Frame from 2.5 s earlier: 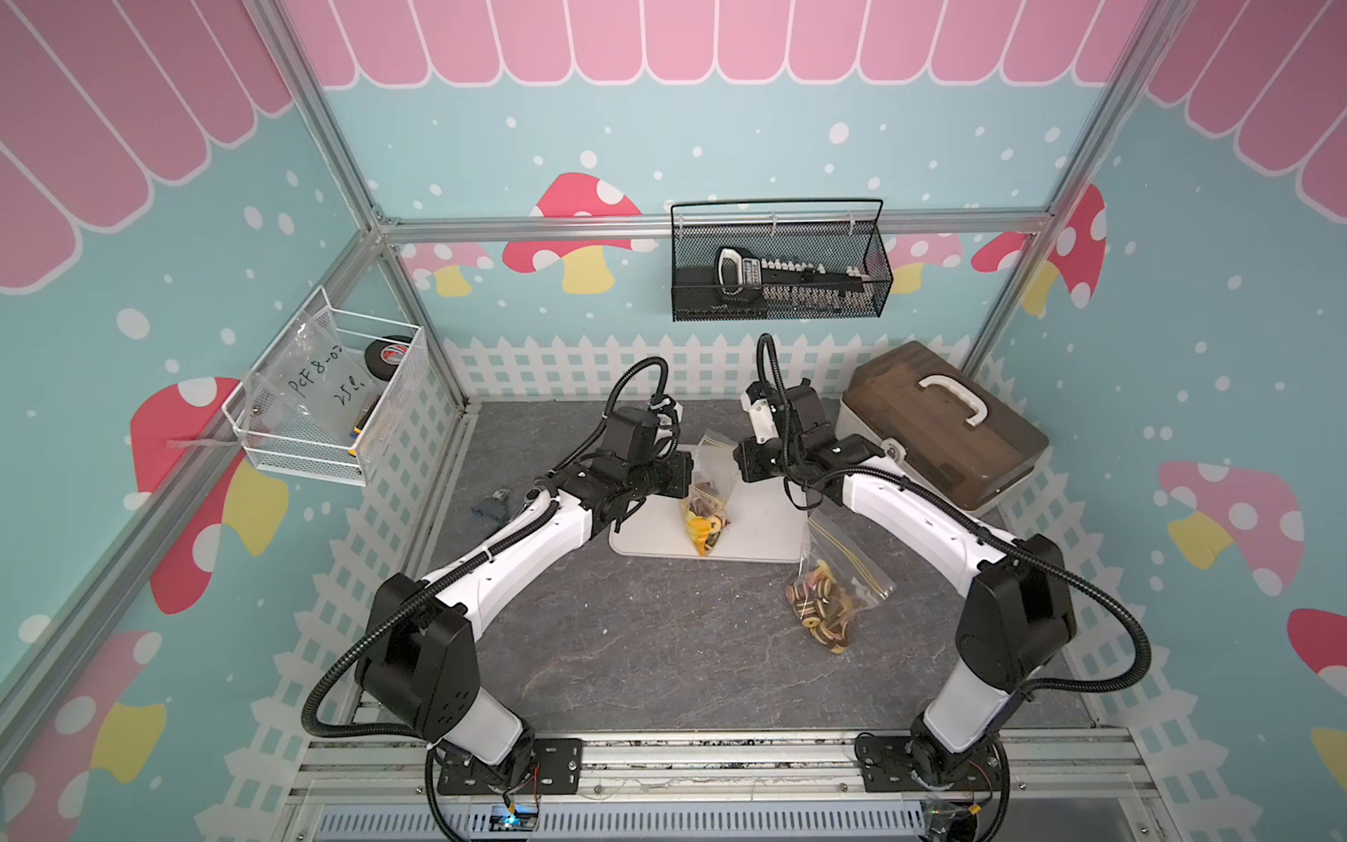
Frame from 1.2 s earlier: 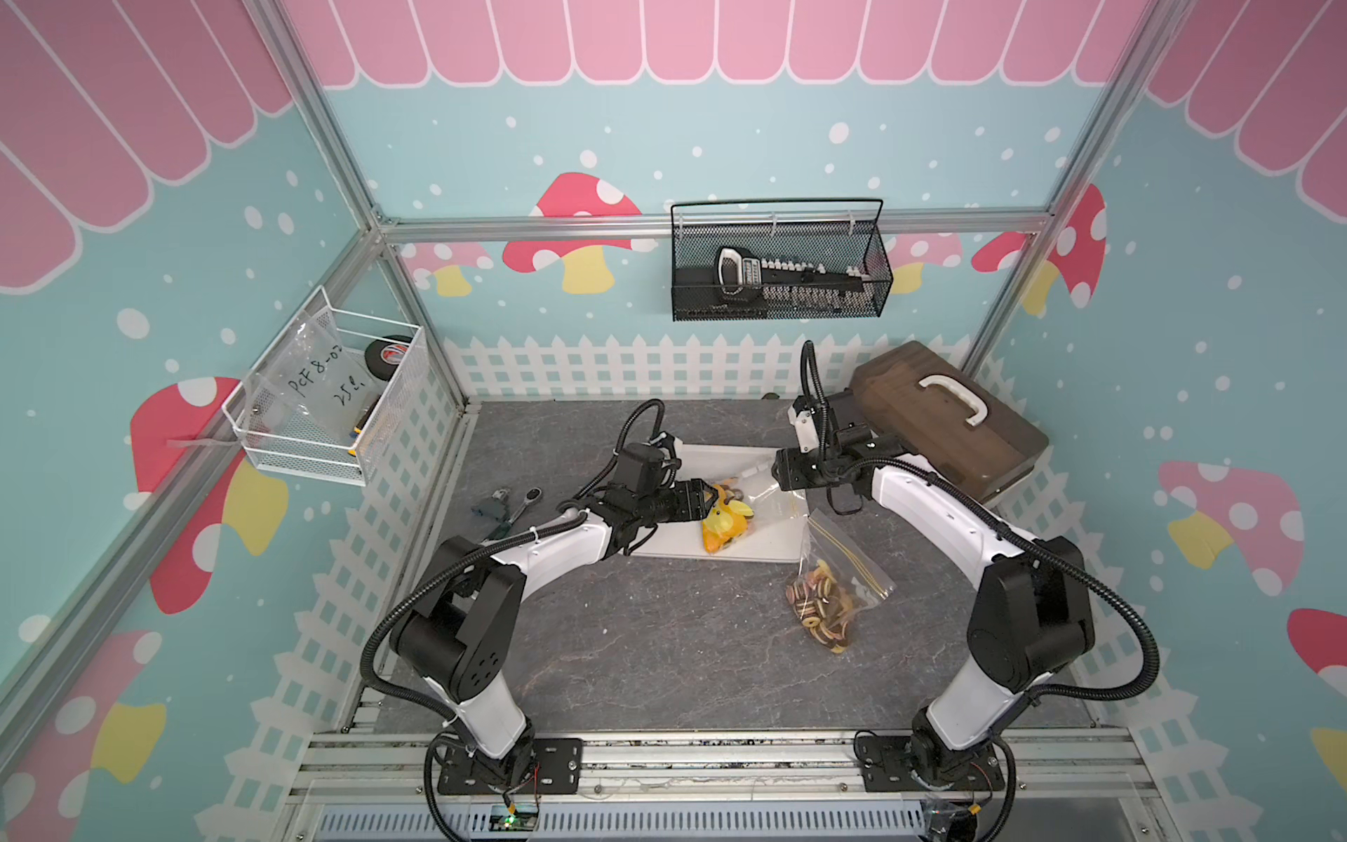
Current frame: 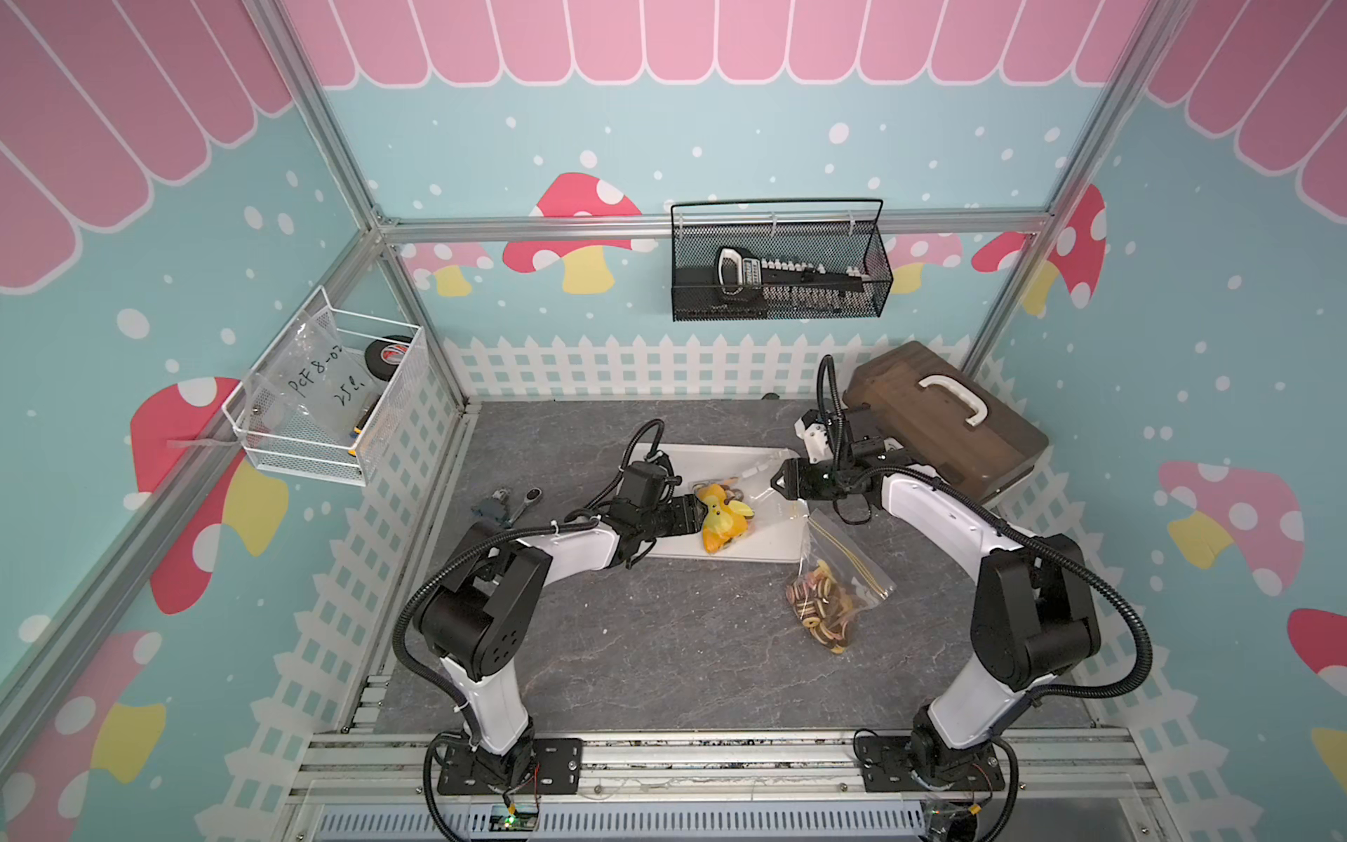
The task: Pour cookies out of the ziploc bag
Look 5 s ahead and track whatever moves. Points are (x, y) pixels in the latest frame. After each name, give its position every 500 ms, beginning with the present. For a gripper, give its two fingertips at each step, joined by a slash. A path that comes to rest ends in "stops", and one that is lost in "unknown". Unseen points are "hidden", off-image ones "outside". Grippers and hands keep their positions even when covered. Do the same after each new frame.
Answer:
clear ziploc bag with yellow cartoon print: (737, 503) (732, 503) (712, 499) (685, 493) (684, 491) (703, 500) stops
pile of small round cookies: (726, 516) (726, 514) (709, 508) (684, 499) (682, 497) (694, 502) stops
robot's left gripper: (680, 513)/(707, 509) (681, 513)/(707, 509) (625, 504)/(648, 496) (615, 501)/(637, 492) (611, 499)/(633, 490) (653, 491)/(676, 485) (668, 501)/(680, 497) (675, 496)/(675, 496) (660, 467)/(660, 467) (654, 498)/(670, 493) (661, 520)/(674, 515)
robot's right gripper: (773, 482)/(796, 483) (774, 482)/(775, 482) (721, 460)/(722, 460) (676, 445)/(677, 445) (696, 464)/(697, 464) (752, 483)/(753, 483) (753, 480)/(754, 480) (750, 480)/(751, 480) (733, 482)/(734, 482) (746, 485)/(747, 485) (748, 485)/(749, 485)

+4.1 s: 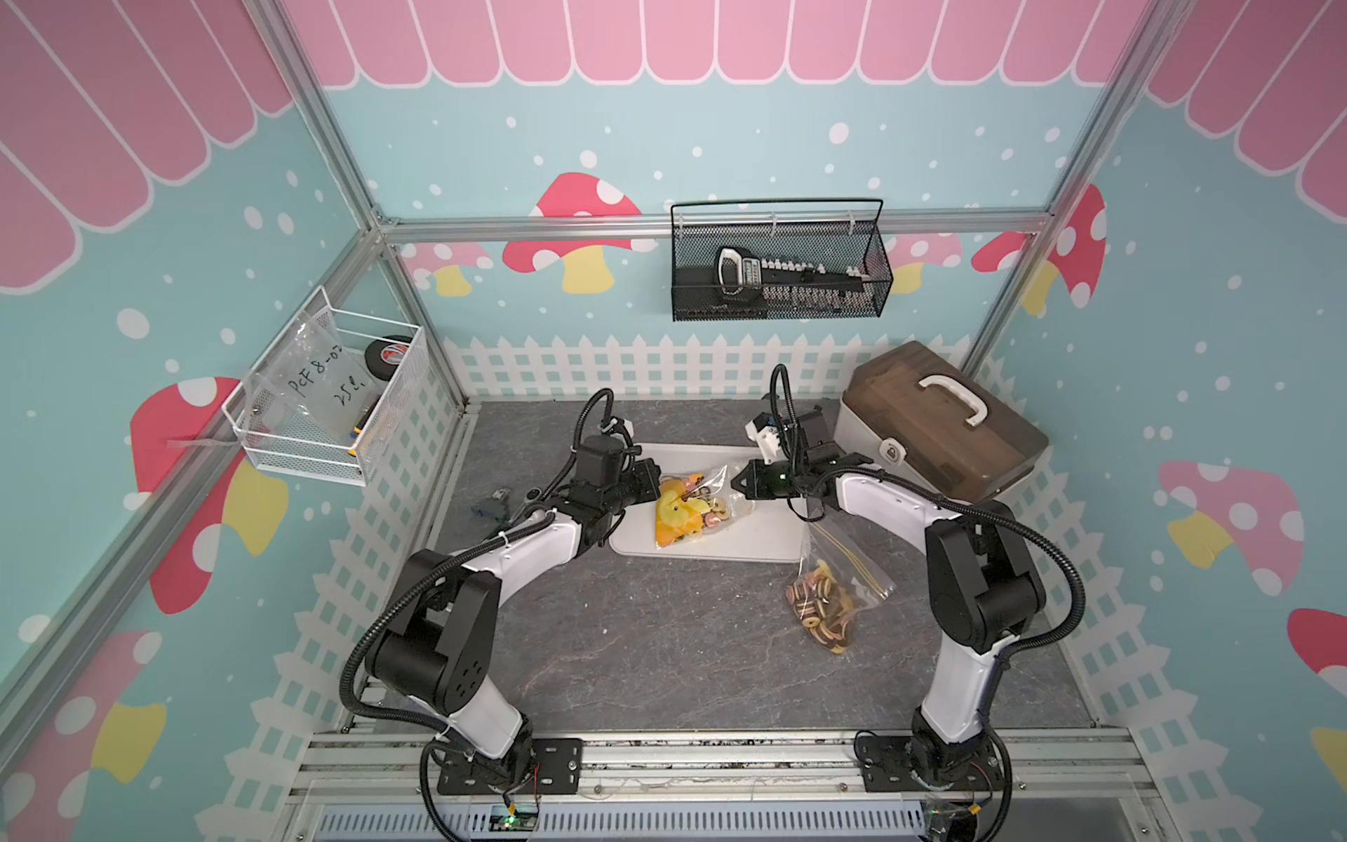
robot's left gripper: (659, 470)/(659, 470) (654, 501)/(670, 496) (665, 518)/(673, 514) (666, 513)/(667, 512) (655, 494)/(663, 492) (632, 500)/(649, 495) (660, 520)/(662, 519) (655, 494)/(655, 494) (653, 476)/(653, 476) (657, 458)/(657, 458) (661, 456)/(661, 456)

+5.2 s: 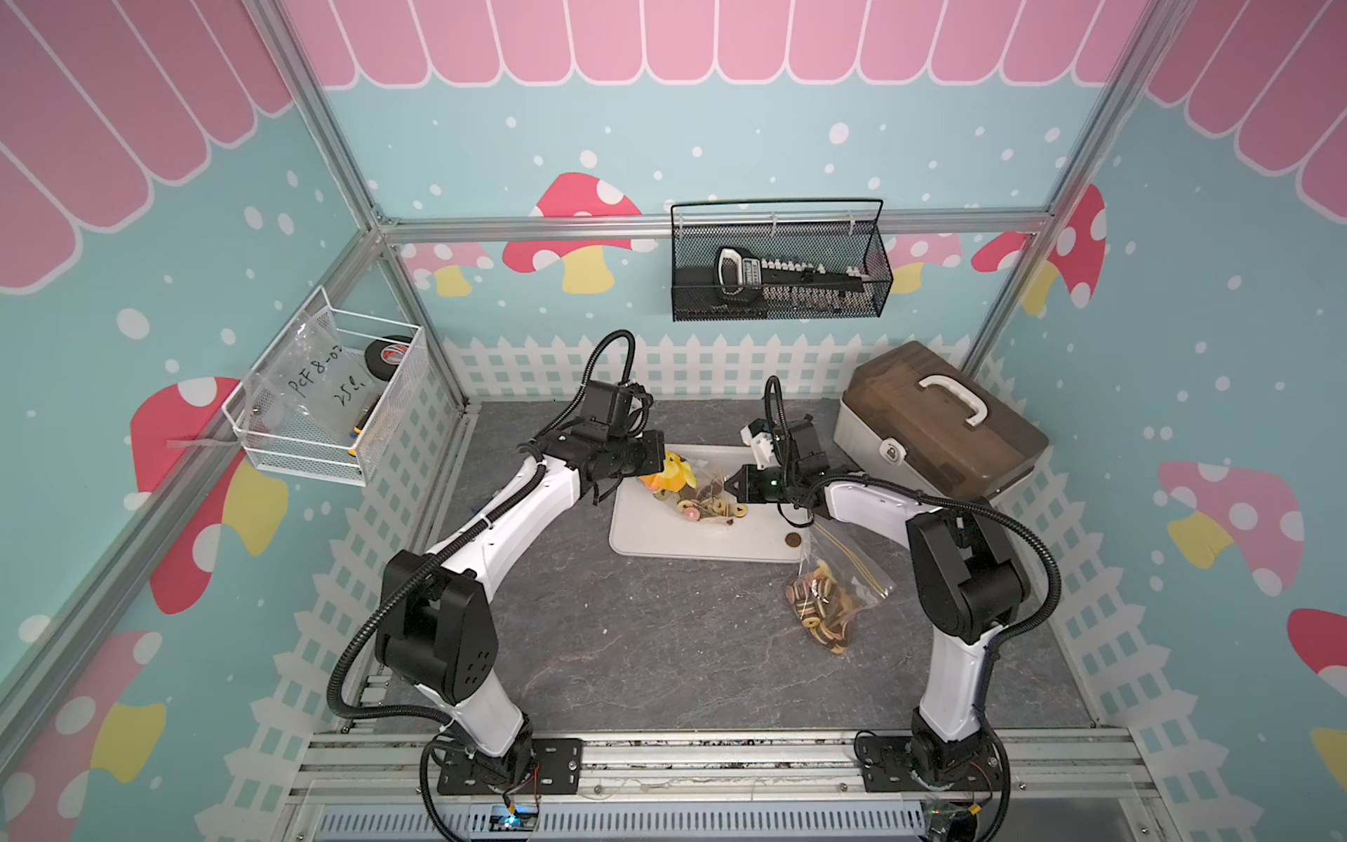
clear ziploc bag with yellow cartoon print: (692, 486) (692, 478) (699, 469) (702, 464) (705, 457) (704, 446) (699, 440) (647, 460) (574, 493) (548, 511) (551, 519)
robot's left gripper: (662, 453)/(662, 453) (666, 443)/(666, 443) (675, 432)/(675, 432) (679, 425)/(679, 425) (691, 419)/(691, 419) (692, 415)/(692, 415) (677, 420)/(677, 420) (639, 448)/(639, 448) (532, 502)/(532, 502) (544, 535)/(554, 529) (544, 536)/(576, 520)
robot's right gripper: (726, 485)/(727, 485) (724, 479)/(725, 479) (730, 475)/(731, 475) (732, 469)/(733, 469) (731, 467)/(732, 468) (738, 472)/(739, 472) (746, 474)/(765, 475) (760, 465)/(786, 465) (782, 462)/(811, 462) stops

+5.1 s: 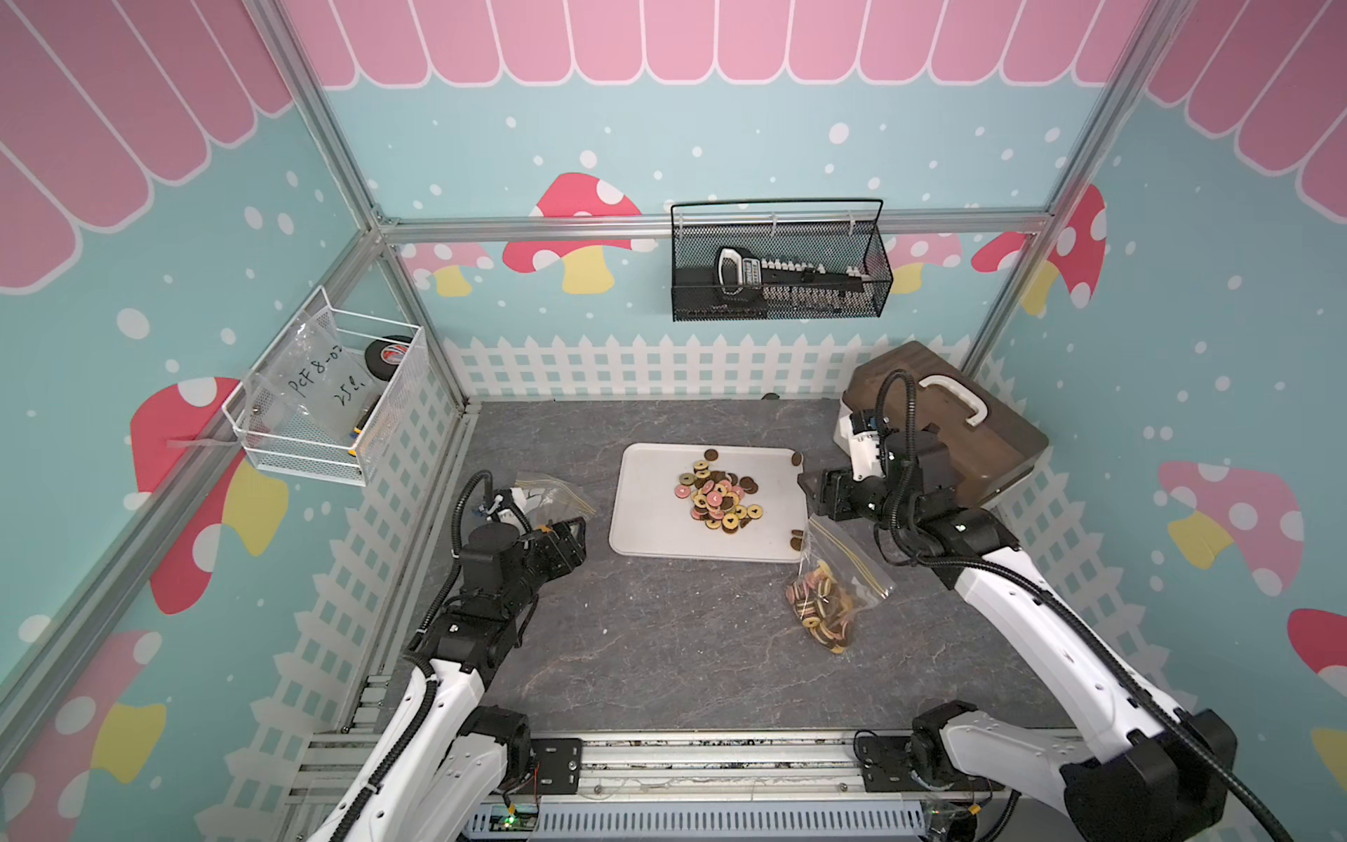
clear ziploc bag of brown cookies: (831, 587) (831, 587) (830, 587) (821, 586) (778, 585) (764, 594) (750, 602) (721, 608) (708, 616) stops
robot's left gripper: (549, 535)/(582, 521) (609, 553)/(643, 552) (625, 558)/(655, 559) (624, 558)/(653, 559) (634, 552)/(657, 552) (674, 563)/(684, 563) (709, 559)/(718, 560) (671, 552)/(680, 553) (695, 569)/(704, 570) stops
robot's right gripper: (800, 477)/(833, 474) (839, 530)/(873, 527) (847, 555)/(850, 554) (831, 558)/(833, 558) (777, 549)/(778, 549) (755, 570)/(756, 570) (743, 569)/(744, 569) (710, 575)/(711, 575) (714, 588)/(715, 587) (709, 610)/(713, 607) (746, 558)/(761, 551)

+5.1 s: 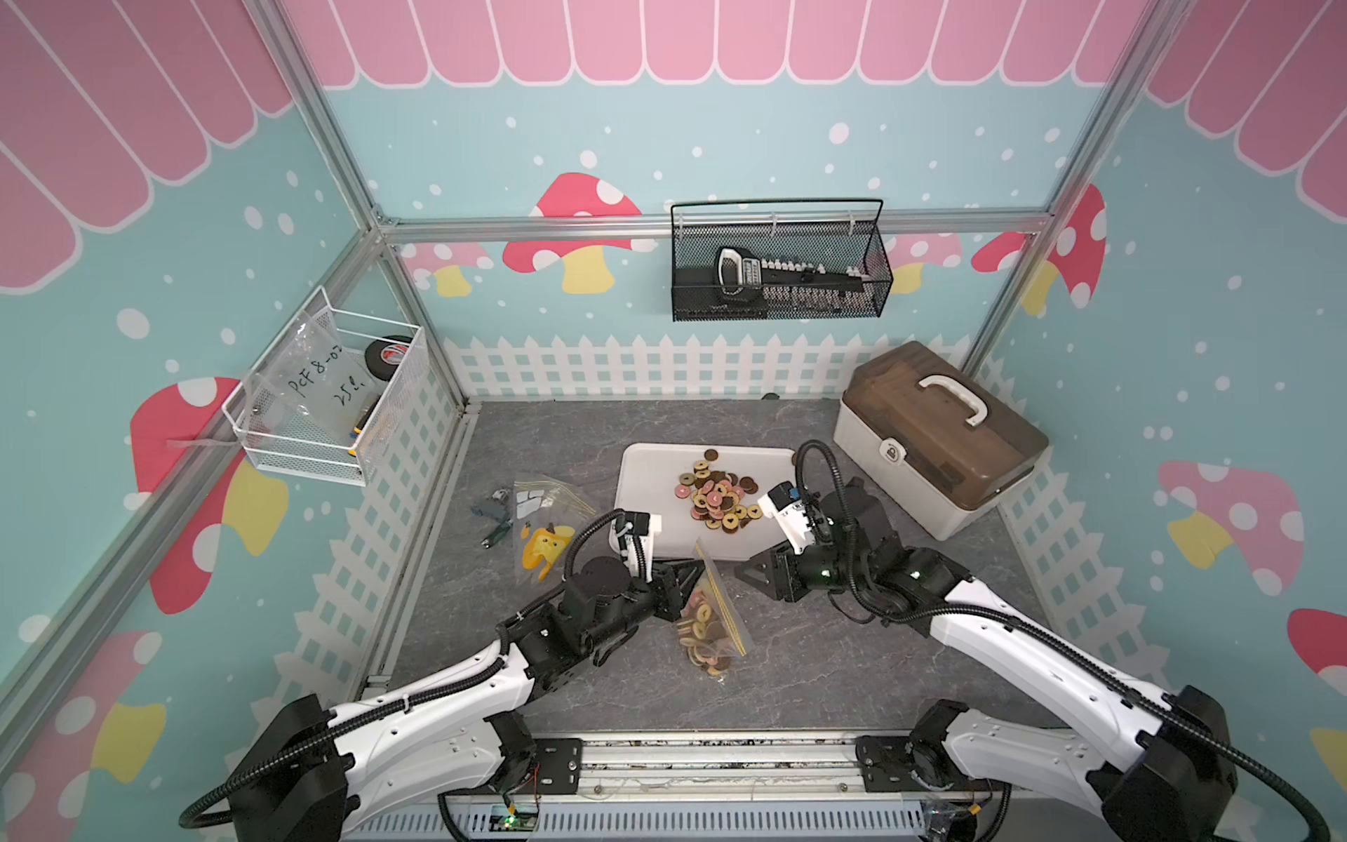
robot's left gripper: (695, 563)/(704, 565) (700, 568)/(708, 570) (706, 572)/(718, 575) (717, 568)/(717, 569) (713, 565)/(718, 567) (692, 578)/(707, 581) (690, 581)/(711, 584) (704, 574)/(725, 577) (727, 574)/(730, 574) (721, 569)/(721, 569) (696, 581)/(707, 582)
robot's right gripper: (736, 571)/(749, 564) (725, 594)/(728, 592) (706, 607)/(707, 607) (731, 584)/(735, 581) (726, 596)/(731, 592) (701, 612)/(701, 612) (715, 600)/(716, 600) (722, 606)/(723, 606) (728, 610)/(738, 601) (722, 605)/(731, 598) (709, 608)/(711, 607)

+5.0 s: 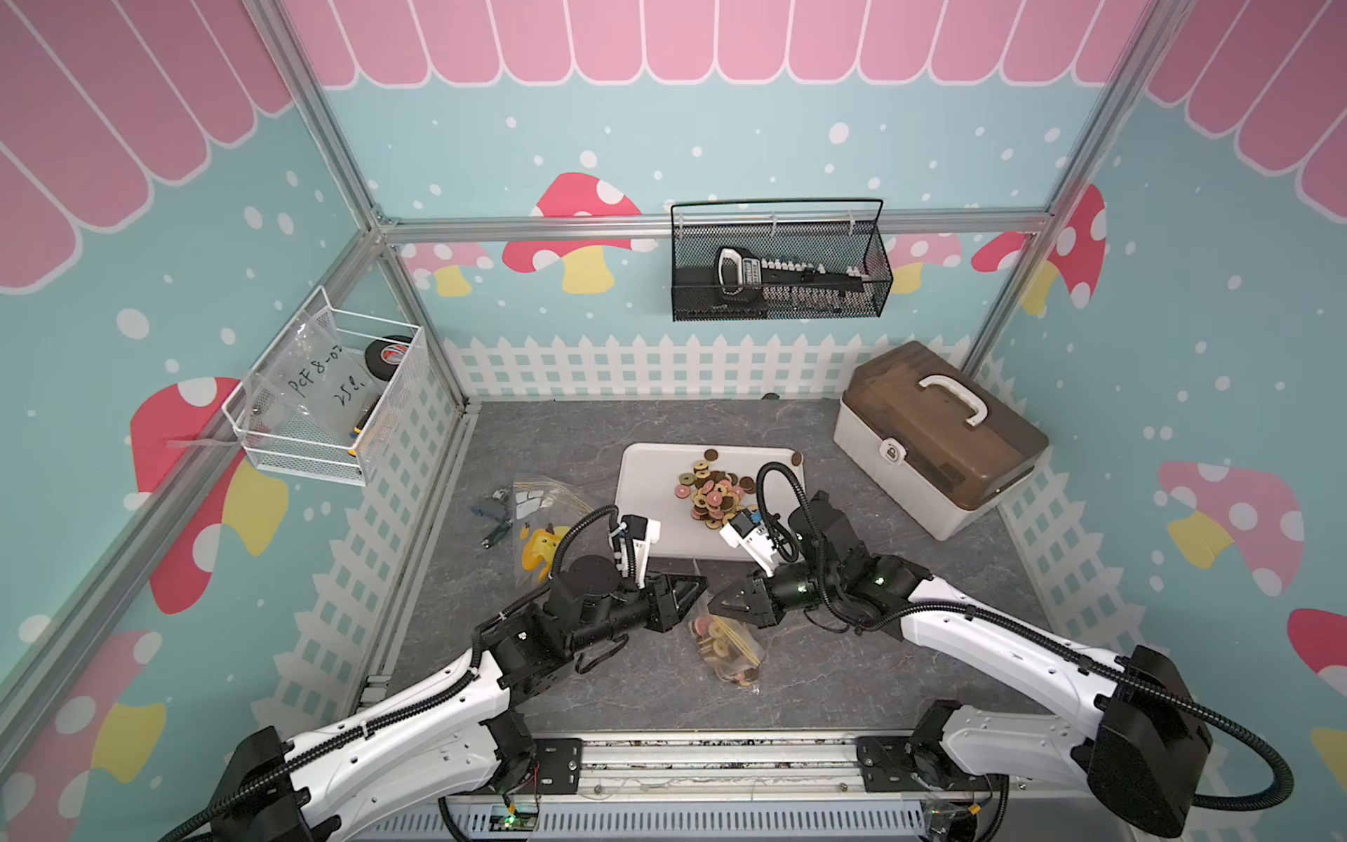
clear ziploc bag of brown cookies: (728, 640) (747, 632) (765, 624) (776, 621) (773, 628) (771, 633) (767, 630) (764, 629) (764, 629) (767, 631) (774, 634)
robot's left gripper: (696, 581)/(707, 582) (694, 582)/(709, 583) (702, 573)/(716, 574) (729, 578)/(742, 579) (766, 574)/(783, 576) (779, 582)/(787, 583) (756, 563)/(764, 565) (730, 583)/(738, 584) (724, 591)/(733, 592) (717, 600)/(739, 600) (753, 600)/(764, 600)
robot's right gripper: (709, 608)/(711, 607) (735, 581)/(736, 581) (746, 576)/(747, 576) (803, 549)/(805, 549) (786, 619)/(788, 618) (759, 631)/(760, 631) (765, 612)/(766, 612) (747, 616)/(753, 612) (736, 618)/(745, 613) (754, 618)/(755, 617) (768, 627)/(769, 626)

